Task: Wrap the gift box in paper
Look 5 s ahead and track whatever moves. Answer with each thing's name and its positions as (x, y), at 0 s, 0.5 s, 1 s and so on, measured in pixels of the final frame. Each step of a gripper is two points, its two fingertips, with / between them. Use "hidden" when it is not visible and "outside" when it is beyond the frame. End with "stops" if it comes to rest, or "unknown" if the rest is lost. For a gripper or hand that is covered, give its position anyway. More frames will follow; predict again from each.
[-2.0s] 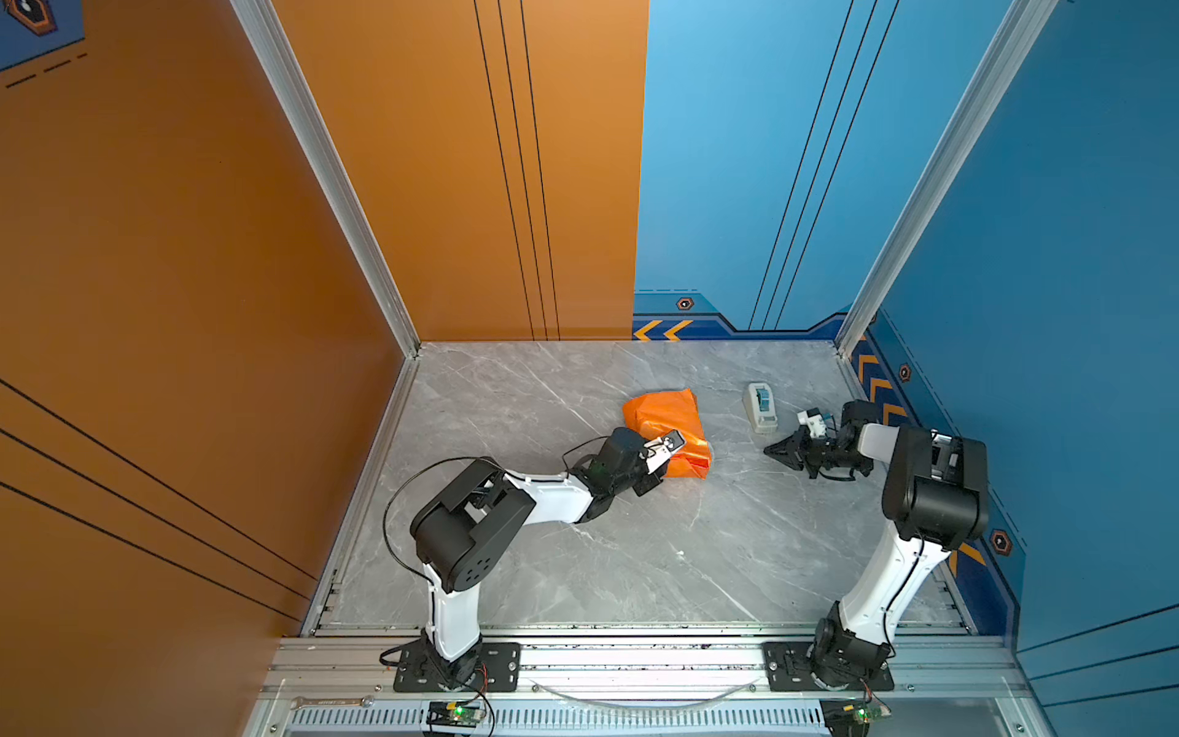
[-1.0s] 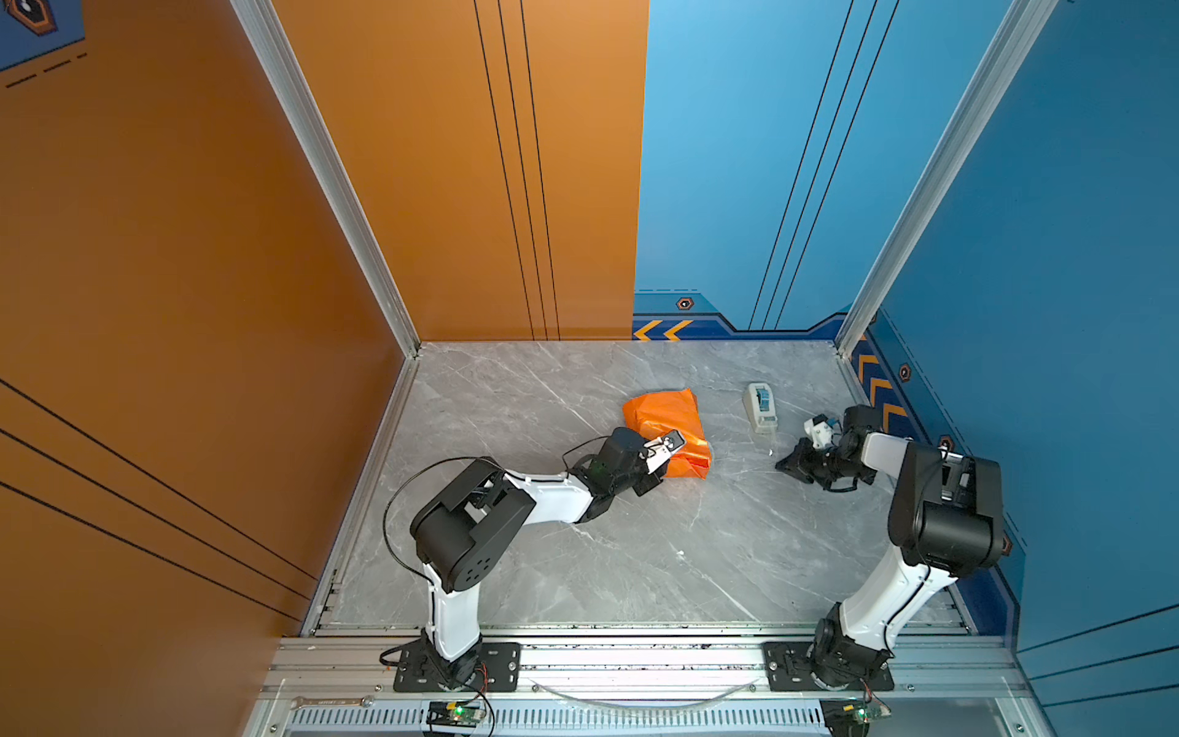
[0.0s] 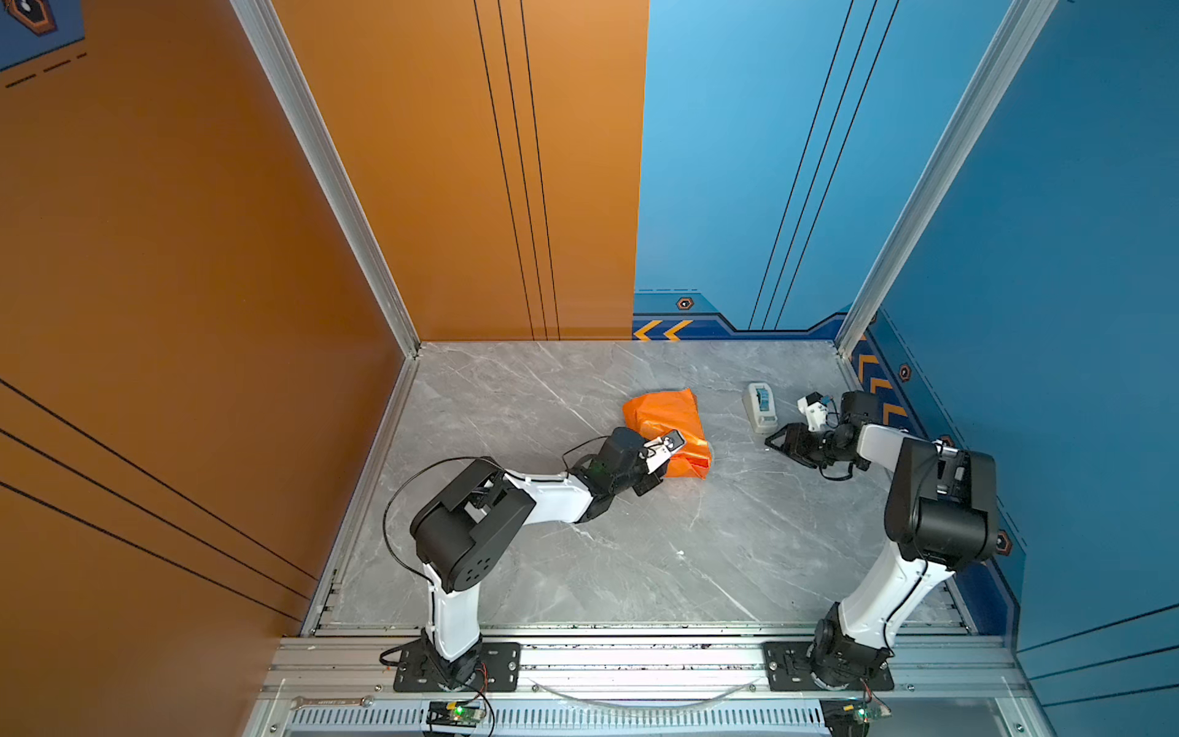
robot's right gripper: (767, 441)/(780, 449) (760, 432)/(772, 438) (762, 432)/(768, 436) (764, 431)/(766, 432) (767, 432)/(767, 432) (767, 433)/(767, 433) (768, 441)/(768, 442) (742, 414)/(743, 415) (690, 466)/(691, 466) (670, 457)/(671, 457) (668, 453)/(669, 453)

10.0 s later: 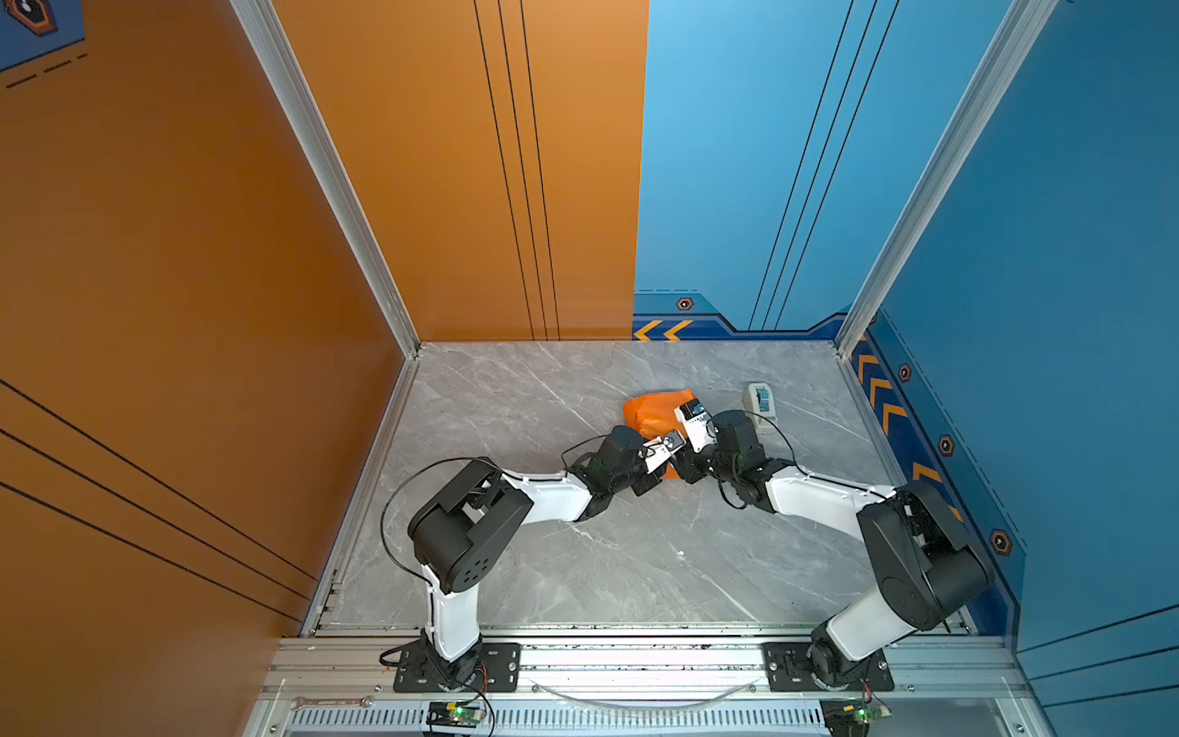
robot's right gripper: (664, 453)/(681, 444) (663, 452)/(697, 436) (683, 438)/(714, 433) (678, 459)/(686, 457) (666, 468)/(669, 468) (671, 469)/(674, 469) (682, 466)/(685, 466) (669, 463)/(671, 463) (682, 461)/(686, 461) (673, 467)/(676, 467) (680, 457)/(689, 457)

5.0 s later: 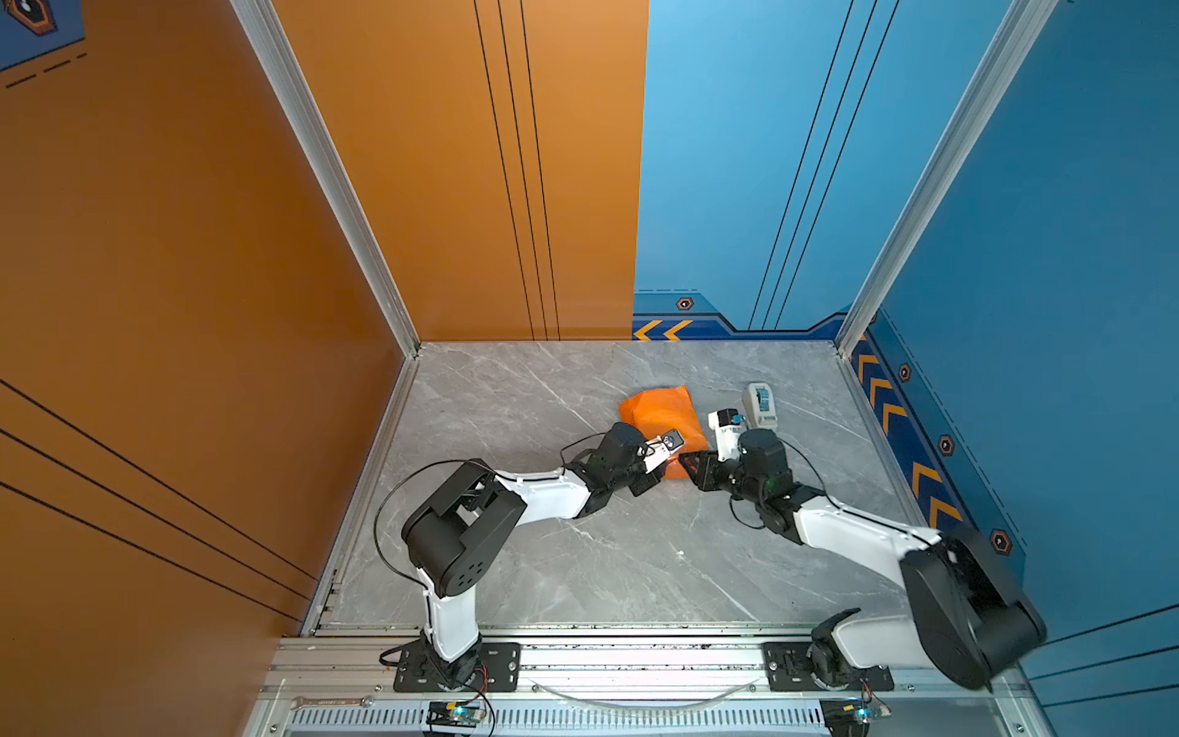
gift box in orange wrapping paper: (663, 431) (663, 431) (661, 433) (661, 433) (665, 431) (663, 450) (666, 457) stops
robot's left gripper: (656, 449)/(666, 466) (645, 437)/(665, 464) (604, 431)/(634, 430) (637, 447)/(656, 442) (638, 441)/(657, 442) (637, 469)/(658, 483) (626, 471)/(657, 491) (626, 448)/(657, 464) (630, 434)/(653, 442) (629, 434)/(645, 438) (627, 436)/(642, 439)
robot's right gripper: (680, 457)/(689, 456) (700, 415)/(725, 421) (677, 442)/(703, 453) (670, 441)/(690, 451) (676, 444)/(690, 447) (680, 475)/(695, 468) (688, 482)/(718, 467) (684, 463)/(712, 451) (685, 446)/(707, 442) (682, 444)/(708, 441) (689, 457)/(715, 456)

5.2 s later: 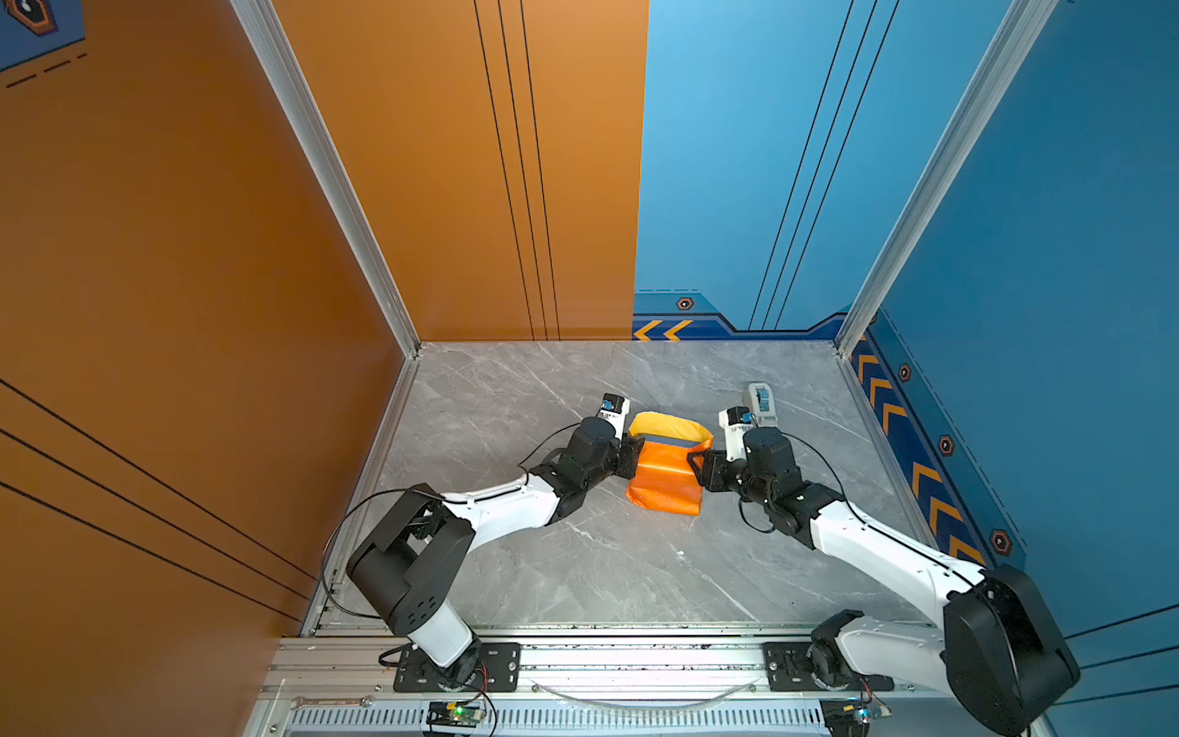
robot's right gripper: (688, 457)/(707, 457) (687, 449)/(712, 449) (697, 463)/(717, 461) (688, 460)/(705, 459) (695, 436)/(708, 435) (693, 431)/(694, 431) (691, 430)/(692, 429) (696, 419)/(706, 417) (687, 424)/(696, 424) (683, 435)/(695, 434) (707, 412)/(719, 416)

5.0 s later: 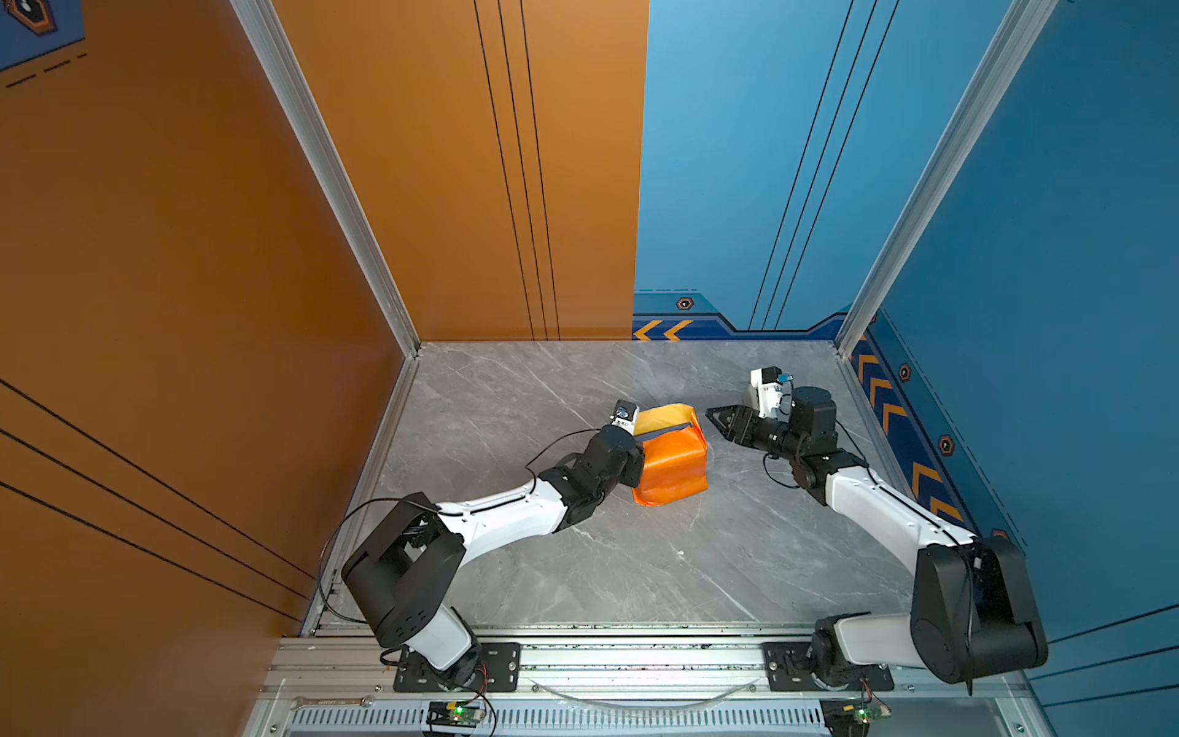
robot's left gripper: (625, 442)/(642, 447) (625, 442)/(642, 448) (625, 442)/(642, 448) (625, 440)/(646, 448) (629, 396)/(662, 416) (662, 392)/(685, 412) (675, 409)/(693, 421) (681, 422)/(686, 425) (678, 420)/(686, 425) (674, 421)/(677, 423) (676, 423)/(676, 423)
robot's right gripper: (707, 412)/(719, 416) (696, 431)/(712, 434) (689, 433)/(705, 436) stops

